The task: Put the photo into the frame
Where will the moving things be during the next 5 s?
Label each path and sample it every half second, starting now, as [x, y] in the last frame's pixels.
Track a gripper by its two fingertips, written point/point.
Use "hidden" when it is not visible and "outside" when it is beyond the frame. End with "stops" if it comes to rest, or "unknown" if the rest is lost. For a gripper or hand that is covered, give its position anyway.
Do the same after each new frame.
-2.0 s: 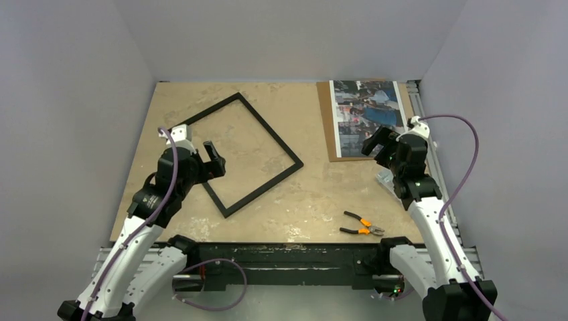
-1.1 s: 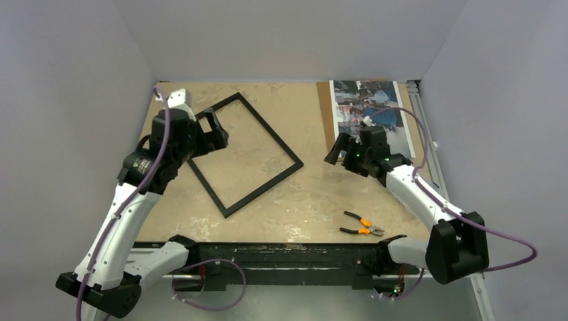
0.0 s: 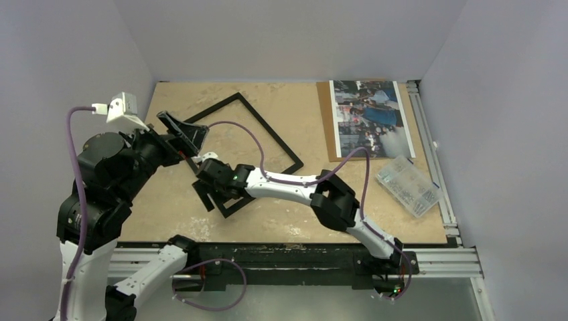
picture frame, black front and wooden back: [234, 152] [235, 151] [252, 150] [267, 152] [267, 152] [265, 154] [261, 153] [259, 153] [256, 153] [255, 154] [250, 155]
robot's left gripper: [182, 134]/[207, 125] [186, 134]/[210, 124] [197, 135]/[221, 126] [202, 134]/[225, 125] [201, 135]/[224, 125] [180, 141]/[206, 128] [192, 160]/[212, 142] [213, 164]/[225, 146] [220, 159]/[227, 147] [223, 155]/[224, 152] [217, 153]/[219, 150]
robot's right gripper: [209, 203]/[227, 192] [219, 205]/[227, 199] [239, 205]/[242, 203] [246, 210]/[261, 202] [241, 202]/[249, 197] [246, 204]/[248, 203] [245, 195]/[248, 194] [245, 189]/[247, 188] [241, 192]/[243, 191] [237, 193]/[245, 190] [232, 175]/[256, 166]

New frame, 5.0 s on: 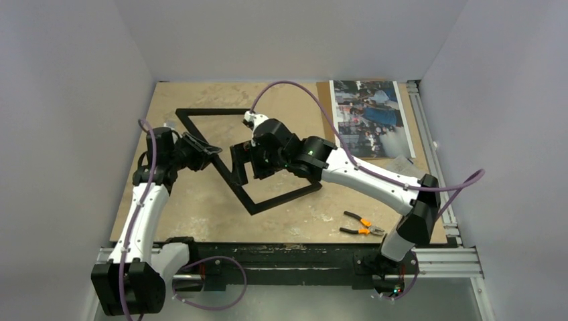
picture frame, black front and wooden back: [250, 154] [239, 159] [239, 159] [239, 158] [241, 157] [248, 150] [255, 144] [272, 135] [290, 131] [298, 130] [300, 130]
robot's left gripper: [218, 153]/[219, 150] [207, 154]/[209, 150] [207, 153]/[209, 150] [208, 153]/[210, 150] [208, 153]/[210, 150] [208, 154]/[216, 141] [197, 147]/[209, 131] [195, 144]/[207, 129] [201, 143]/[213, 128] [204, 143]/[216, 129] [206, 144]/[218, 131]
robot's right gripper: [232, 177]/[255, 168] [218, 167]/[244, 152] [206, 195]/[224, 175] [212, 191]/[224, 177] [225, 180]/[229, 174] [228, 178]/[230, 175] [239, 163]/[243, 160] [262, 143]/[267, 141] [295, 127]/[300, 127] [305, 125]/[310, 125] [306, 122]/[319, 124]

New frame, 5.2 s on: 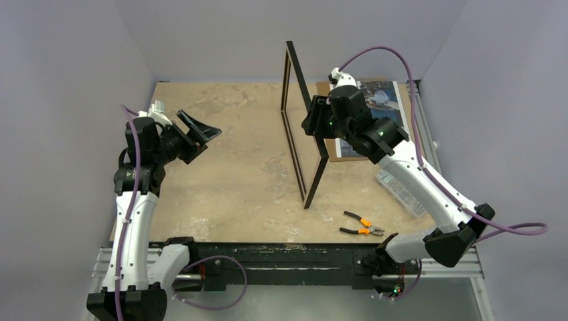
picture frame, black front and wooden back: [301, 129] [303, 134] [304, 138] [282, 149] [276, 150] [267, 151] [258, 154] [259, 156] [260, 159] [260, 162] [260, 164]
robot's right gripper: [305, 123]/[316, 124] [318, 122]/[323, 123] [335, 146]/[340, 147] [322, 164]/[326, 164] [315, 167]/[319, 167] [310, 172]/[313, 172] [300, 170]/[303, 170] [301, 172]/[311, 172] [304, 176]/[306, 176] [305, 185]/[308, 185] [296, 188]/[314, 186]

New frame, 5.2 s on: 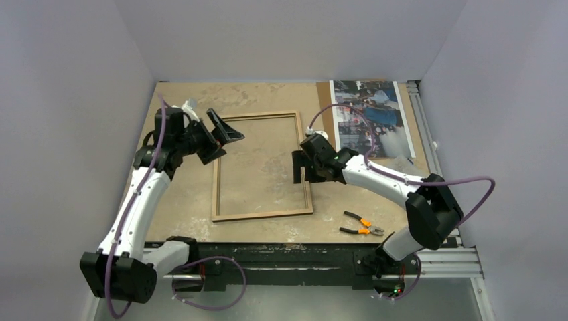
robot's left gripper: [226, 151]/[242, 136] [254, 151]/[276, 142] [258, 148]/[282, 142] [264, 147]/[286, 141] [265, 148]/[287, 141] [265, 149]/[287, 142] [276, 151]/[297, 145] [310, 152]/[329, 145] [331, 135]/[349, 127] [332, 144]/[350, 136] [335, 144]/[353, 135]
robot's right gripper: [296, 178]/[319, 177] [327, 154]/[349, 158] [331, 133]/[352, 136] [324, 142]/[343, 146] [313, 148]/[332, 151] [300, 159]/[318, 163] [349, 135]/[366, 146] [395, 134]/[410, 150] [404, 135]/[419, 151] [401, 135]/[414, 152] [398, 132]/[410, 148]

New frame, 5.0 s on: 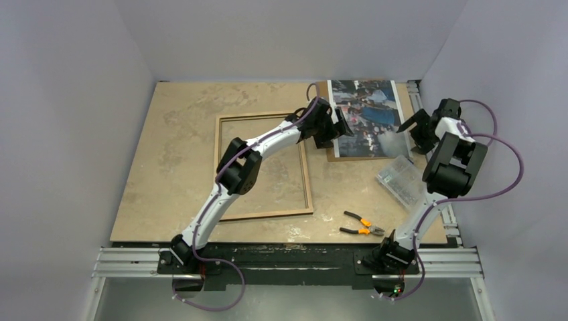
picture frame, black front and wooden back: [260, 165] [260, 165] [260, 165] [260, 165] [260, 165] [263, 165] [267, 165] [267, 165] [258, 163] [247, 164] [246, 164]
robot's left gripper: [335, 144]/[353, 135] [337, 146]/[354, 137] [326, 146]/[346, 140] [311, 139]/[333, 136] [302, 141]/[325, 138] [307, 144]/[325, 143] [311, 148]/[326, 148] [309, 158]/[317, 158] [302, 162]/[305, 162] [287, 159]/[290, 159] [269, 154]/[292, 153]
robot's right gripper: [398, 131]/[410, 147] [387, 127]/[396, 143] [382, 129]/[393, 144] [380, 130]/[393, 144] [379, 134]/[394, 146] stops

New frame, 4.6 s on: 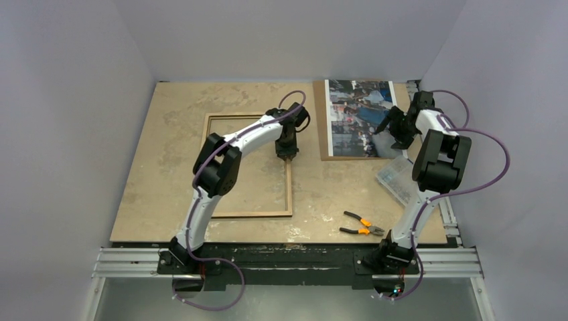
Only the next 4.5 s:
robot's left gripper: [286, 159]/[290, 159] [270, 152]/[293, 152] [297, 145]/[319, 144] [312, 149]/[331, 144] [317, 152]/[333, 144] [322, 139]/[336, 132] [314, 147]/[330, 139] [312, 152]/[329, 144] [318, 151]/[333, 142] [311, 149]/[325, 139]
robot's right gripper: [376, 133]/[391, 145] [376, 133]/[391, 145] [376, 133]/[392, 145] [377, 133]/[392, 145] [371, 134]/[387, 145] [367, 135]/[383, 146] [380, 125]/[399, 137] [383, 132]/[400, 144] [380, 130]/[394, 142] [371, 131]/[386, 142]

